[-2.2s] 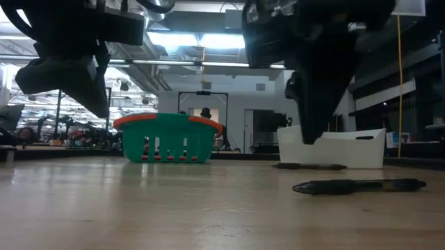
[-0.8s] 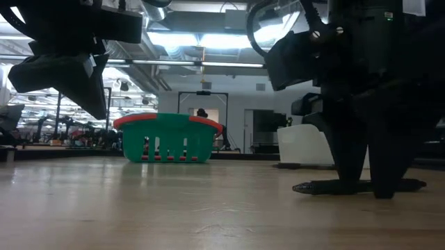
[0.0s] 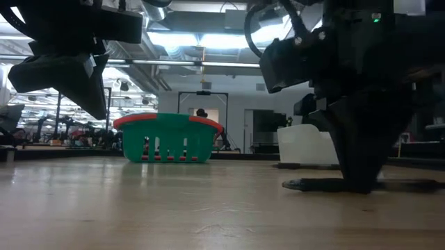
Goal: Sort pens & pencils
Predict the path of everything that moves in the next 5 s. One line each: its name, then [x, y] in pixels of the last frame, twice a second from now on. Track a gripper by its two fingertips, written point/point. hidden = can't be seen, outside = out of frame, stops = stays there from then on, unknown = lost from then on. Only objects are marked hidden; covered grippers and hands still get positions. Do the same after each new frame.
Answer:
black pen with rubber grip: [365, 185] [341, 120] [327, 82] [337, 123] hidden hidden hidden hidden hidden hidden hidden
white plastic bin: [331, 148] [331, 148] [331, 148] [331, 148] [331, 148] [331, 148] [331, 148] [331, 148] [331, 148] [335, 135] [333, 139]
robot's right gripper: [355, 193]/[352, 192] [341, 127]/[339, 126] [324, 84]/[323, 83] [330, 123]/[330, 122] [323, 134]/[323, 129] [312, 116]/[313, 115] [307, 114]/[302, 118] [300, 156]/[295, 155] [290, 153]/[287, 152] [287, 158]/[285, 157] [290, 174]/[288, 174]

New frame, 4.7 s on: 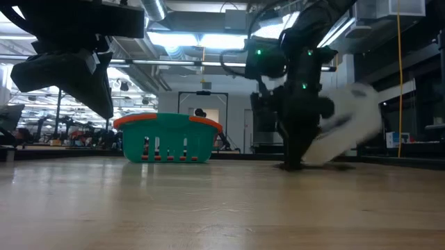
black pen: [314, 167] [305, 169] [305, 169] [305, 169] [305, 169] [305, 169] [305, 169] [306, 169] [309, 169] [311, 169] [311, 152]
white plastic bin: [337, 126] [331, 149] stops
robot's left gripper: [110, 114]/[109, 117] [110, 113]/[109, 117] [110, 113]/[109, 117] [110, 113]/[109, 117] [94, 132]/[93, 136] [93, 133]/[91, 137] [91, 133]/[90, 137] stops
robot's right gripper: [290, 169]/[288, 168] [289, 173]/[287, 173] [284, 168]/[283, 169] [287, 162]/[288, 162] [293, 162]/[297, 162] [300, 162]/[307, 162] [293, 162]/[300, 162] [293, 162]/[300, 162] [297, 174]/[305, 173] [299, 174]/[301, 174] [296, 157]/[298, 157]

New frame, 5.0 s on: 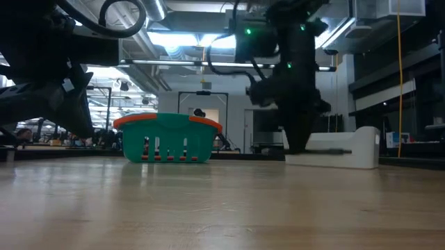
black pen: [311, 152] [320, 112] [323, 114] [324, 126] [325, 135] hidden hidden hidden hidden hidden hidden
robot's left gripper: [89, 133]/[87, 137] [89, 133]/[87, 137] [86, 133]/[84, 137] [85, 133]/[83, 137] [84, 133]/[82, 137] [85, 133]/[83, 137] [88, 78]/[87, 80] outside outside [102, 58]/[102, 55] [151, 60]/[150, 57]
robot's right gripper: [296, 157]/[298, 157] [315, 110]/[315, 109] [325, 124]/[325, 123] [320, 138]/[321, 137] [317, 139]/[319, 138] [334, 131]/[337, 125] [320, 93]/[323, 90] outside outside [410, 13]/[402, 22] [390, 37]/[384, 44]

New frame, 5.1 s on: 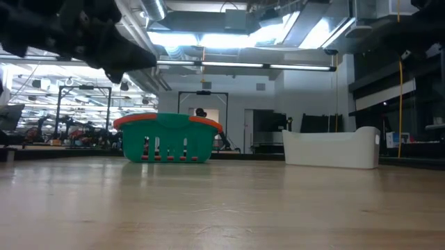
robot's left gripper: [156, 63]/[155, 60] [148, 58]/[146, 55] [167, 76]/[165, 73] [152, 73]/[150, 70] [149, 65]/[146, 62] [137, 22]/[133, 17] [108, 26]/[104, 23] [110, 38]/[106, 35] stops
robot's right gripper: [387, 33]/[381, 40] [379, 61]/[374, 67] [368, 70]/[365, 75] [366, 72]/[362, 77] [366, 72]/[362, 77] [365, 72]/[362, 77] [365, 72]/[362, 77] [365, 72]/[362, 77] [366, 71]/[362, 76] [370, 46]/[363, 53] [374, 42]/[366, 50]

